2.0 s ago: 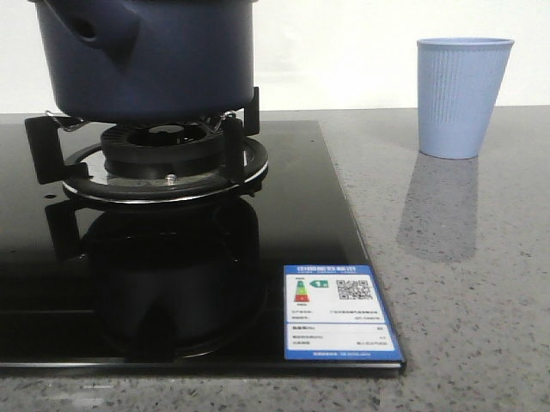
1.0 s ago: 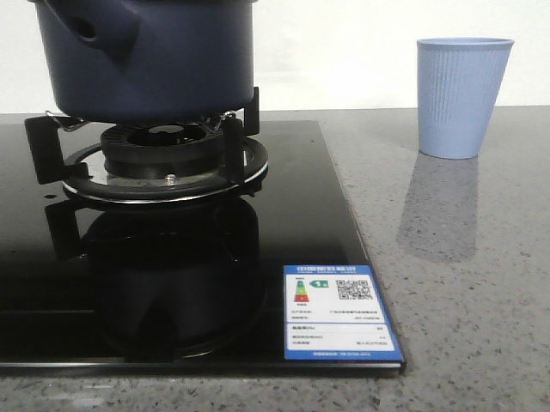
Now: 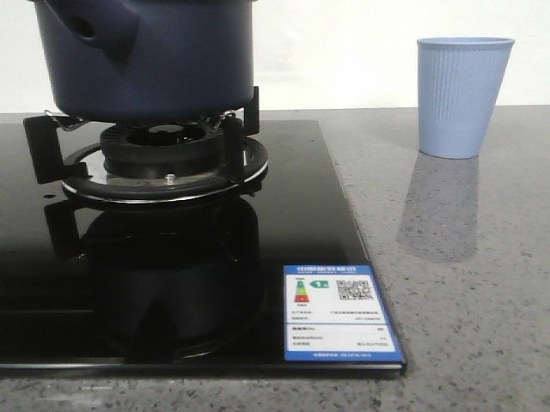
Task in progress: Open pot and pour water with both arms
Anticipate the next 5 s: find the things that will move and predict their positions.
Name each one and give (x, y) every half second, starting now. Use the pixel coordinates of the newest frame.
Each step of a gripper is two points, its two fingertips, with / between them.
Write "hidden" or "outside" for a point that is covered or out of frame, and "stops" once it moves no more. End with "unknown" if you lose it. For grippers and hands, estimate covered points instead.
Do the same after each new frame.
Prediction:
black right gripper: outside outside outside outside outside outside outside outside outside (503, 66)/(544, 64) (440, 72)/(528, 73)

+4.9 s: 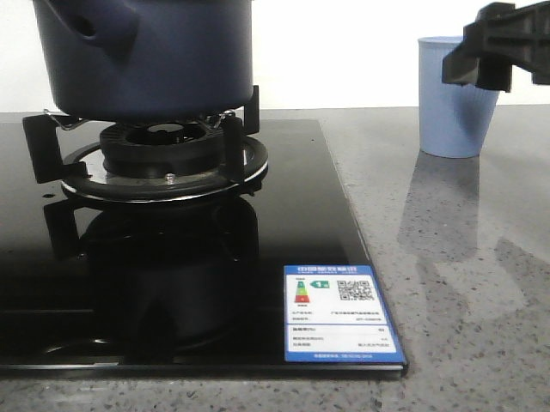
light blue ribbed cup: (461, 96) (457, 95) (447, 94) (447, 94) (449, 73) (451, 41) hidden hidden hidden hidden hidden
black right gripper: (444, 71)/(535, 72) (421, 74)/(503, 76) (401, 88)/(481, 88) (399, 94)/(476, 92) (398, 75)/(475, 72) (399, 41)/(478, 39) outside outside outside outside outside

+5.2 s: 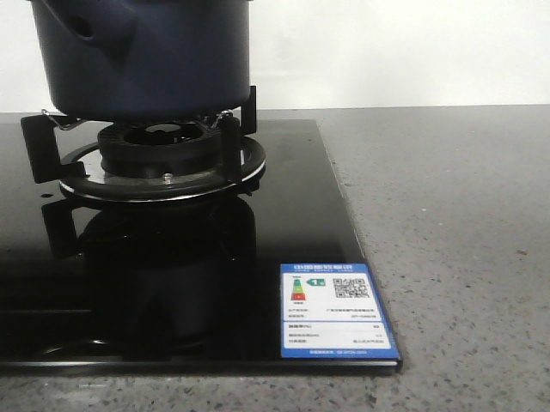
light blue ribbed cup: hidden hidden hidden hidden hidden (535, 25) (520, 48) (505, 71) (500, 87) (502, 98) (501, 99)
black right gripper: outside outside outside outside outside outside outside (451, 90)/(524, 88) (451, 92)/(526, 89) (452, 96)/(528, 93) (487, 89)/(538, 86)

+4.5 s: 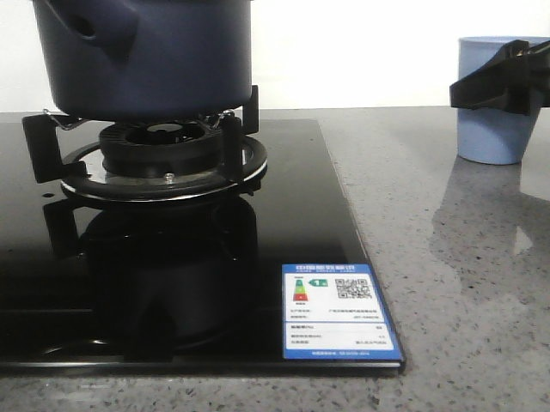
black right gripper: (452, 96)/(528, 93) (487, 89)/(538, 86) (522, 81)/(547, 79) (530, 14)/(548, 10) outside outside outside outside outside outside outside

